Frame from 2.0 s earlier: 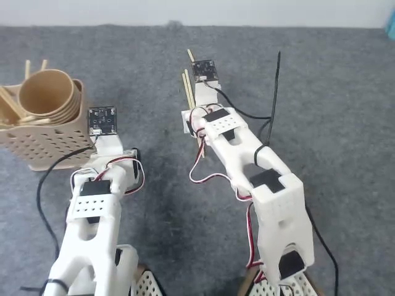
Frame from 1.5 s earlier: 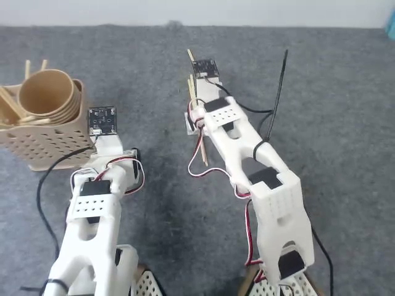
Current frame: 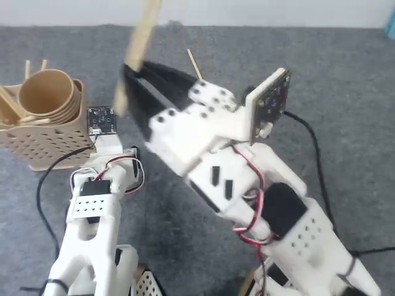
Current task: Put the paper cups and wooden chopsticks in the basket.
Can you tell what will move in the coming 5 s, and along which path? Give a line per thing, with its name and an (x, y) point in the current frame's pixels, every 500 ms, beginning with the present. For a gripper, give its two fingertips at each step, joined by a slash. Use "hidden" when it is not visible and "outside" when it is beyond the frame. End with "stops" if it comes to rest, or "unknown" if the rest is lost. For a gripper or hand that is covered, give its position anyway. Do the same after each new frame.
wooden chopstick: (205, 87) (205, 87) (205, 87) (205, 87) (205, 87) hidden hidden hidden (205, 87) (208, 94) (210, 100)
wooden chopstick: (138, 48) (36, 33) hidden hidden (54, 156) (79, 177) (93, 190) stops
wooden chopstick: (140, 42) (39, 28) hidden hidden hidden hidden (23, 125) stops
left gripper: (112, 173)/(120, 173) (112, 173)/(120, 173) (112, 173)/(120, 173) (112, 173)/(120, 173) (114, 174)/(121, 174) (118, 176)/(125, 177) (120, 178)/(128, 180) stops
right gripper: (124, 66)/(141, 62) (15, 52)/(27, 46) (0, 85)/(0, 74) (0, 94)/(1, 77) (36, 89)/(43, 70) (124, 95)/(141, 86) (183, 101)/(204, 98) (195, 107)/(214, 105) (208, 113)/(223, 112) (215, 128)/(226, 126) (222, 143)/(230, 140)

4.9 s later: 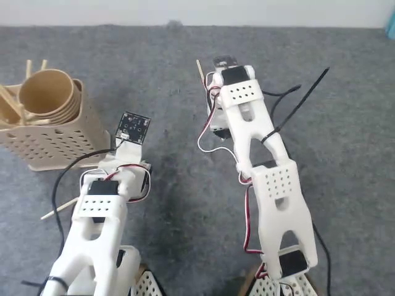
left gripper: (121, 178)/(128, 180) (118, 179)/(126, 181) (114, 180)/(123, 183) (94, 187)/(106, 191) (76, 194)/(91, 198) (76, 195)/(91, 198) (75, 198)/(90, 201) (76, 199)/(84, 202) (79, 210)/(92, 218) (75, 191)/(89, 199) (80, 190)/(98, 193)
right gripper: (221, 140)/(228, 138) (227, 153)/(234, 151) (232, 166)/(240, 164) (235, 171)/(243, 169) stops

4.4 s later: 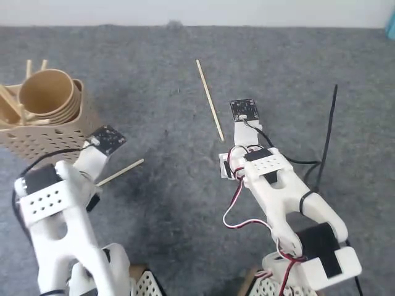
wooden chopstick: (92, 188) (92, 188) (92, 188) (92, 188) (92, 188) (92, 188) (94, 191) (100, 200) (102, 203) stops
left gripper: (73, 191)/(87, 200) (81, 191)/(99, 194) (75, 187)/(94, 191) (79, 189)/(95, 193) (82, 188)/(98, 192) (84, 190)/(101, 194) (84, 197)/(102, 200) (90, 199)/(108, 201) (97, 196)/(115, 199) (99, 194)/(117, 202) (98, 197)/(116, 208)

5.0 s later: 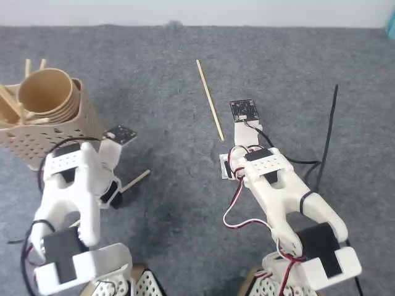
wooden chopstick: (103, 204) (104, 200) (106, 195) (88, 162) hidden hidden (3, 114) (8, 99) (10, 102) stops
left gripper: (98, 197)/(116, 208) (98, 199)/(110, 206) (98, 201)/(103, 205) (83, 165)/(88, 167) (17, 116)/(23, 114) (0, 119)/(0, 116) (1, 118)/(3, 117) (3, 96)/(8, 94) (1, 89)/(2, 88) outside outside

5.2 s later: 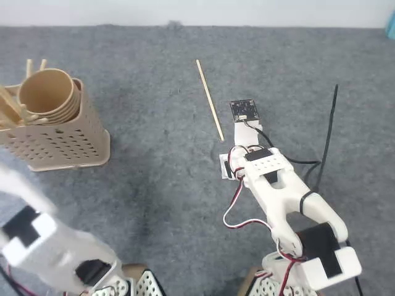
wooden chopstick: (11, 105) (11, 102) (38, 87) (72, 79) (116, 83) (125, 84) stops
wooden chopstick: (25, 125) (25, 125) (61, 118) (98, 116) (135, 121) (137, 114) stops
beige perforated basket: (43, 125) (44, 124) (78, 121) (114, 121) (153, 123) stops
stack of brown paper cups: (50, 99) (50, 98) (89, 92) (129, 93) (173, 107) stops
left gripper: outside (0, 106)/(4, 107) (30, 101)/(38, 100) (65, 103)/(76, 100) (106, 114)/(117, 110) (77, 105)/(87, 99) (25, 105)/(31, 101) (0, 168)/(2, 163) (39, 163)/(44, 157) (55, 164)/(60, 157) (51, 164)/(57, 158)
right gripper: (235, 172)/(243, 170) (235, 172)/(243, 170) (235, 172)/(243, 170) (235, 172)/(243, 170) (235, 172)/(243, 170) (235, 172)/(243, 170) (235, 172)/(243, 170) (235, 172)/(243, 170) (235, 155)/(246, 153) (225, 137)/(240, 134) (216, 130)/(232, 128)

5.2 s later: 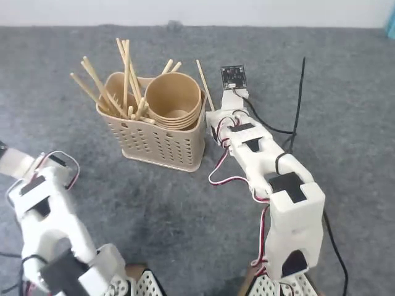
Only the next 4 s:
wooden chopstick: (210, 100) (218, 112) (227, 132) (231, 142) (231, 142) (232, 142) (233, 142) (236, 146) (242, 158)
right gripper: (215, 130)/(230, 128) (222, 139)/(233, 137) (239, 169)/(249, 166) (241, 173)/(253, 169) (230, 149)/(245, 145) (228, 139)/(241, 136) (227, 133)/(237, 131) (230, 132)/(237, 130) (236, 138)/(243, 137)

